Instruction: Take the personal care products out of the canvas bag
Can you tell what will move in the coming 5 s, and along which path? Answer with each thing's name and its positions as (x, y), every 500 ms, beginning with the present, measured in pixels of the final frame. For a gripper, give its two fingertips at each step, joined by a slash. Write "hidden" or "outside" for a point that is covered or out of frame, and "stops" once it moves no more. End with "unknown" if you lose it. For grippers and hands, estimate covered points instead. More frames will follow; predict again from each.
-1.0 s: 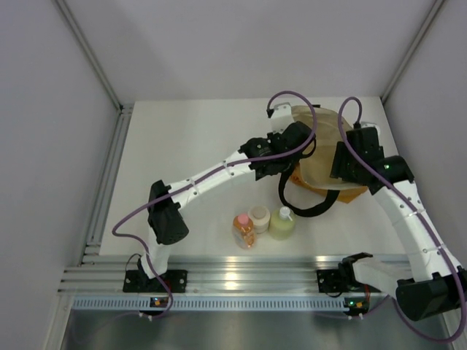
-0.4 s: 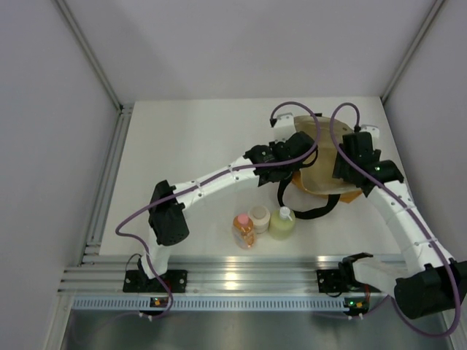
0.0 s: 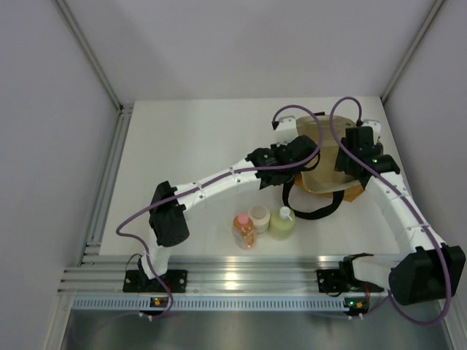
white bottle with black cap: hidden hidden hidden hidden hidden (346, 170) (344, 167) (341, 163) (338, 154) (334, 136) (309, 139)
robot's left gripper: (294, 161)/(294, 161) (293, 163)/(293, 163) (292, 162)/(292, 162) (294, 160)/(294, 160) (296, 160)/(296, 160) (296, 158)/(296, 158) (297, 156)/(297, 156) (290, 156)/(304, 155) (283, 150)/(313, 148) (252, 122)/(283, 117) (182, 130)/(210, 121)
robot's right gripper: (345, 165)/(364, 169) (338, 159)/(365, 171) (344, 161)/(366, 179) (353, 158)/(371, 178) (361, 166)/(368, 176) (352, 160)/(362, 168) (343, 153)/(355, 158) (342, 149)/(355, 150) (339, 145)/(353, 145) (338, 131)/(352, 129) (314, 131)/(326, 123)

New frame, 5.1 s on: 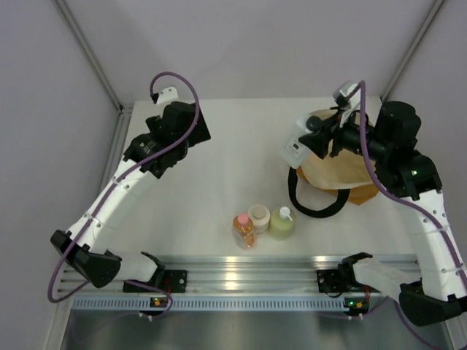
white bottle with black cap: (300, 141) (267, 163) (250, 183) (243, 191) stops
robot's left gripper: (174, 138)/(202, 129) (160, 149)/(189, 142) (151, 164)/(180, 157) (149, 171)/(178, 163) (150, 171)/(179, 163) (152, 168)/(180, 161) (154, 149)/(184, 142) (142, 133)/(173, 123) (119, 148)/(150, 136) (105, 174)/(136, 159) (115, 189)/(145, 176)
robot's right gripper: (300, 137)/(310, 127) (263, 162)/(266, 149) (247, 186)/(248, 174) (240, 192)/(240, 182) (239, 194)/(239, 183) (237, 196)/(234, 170) (239, 157)/(248, 128) (290, 113)/(322, 102) (344, 140)/(381, 140) (362, 189)/(398, 192) (364, 189)/(401, 194)

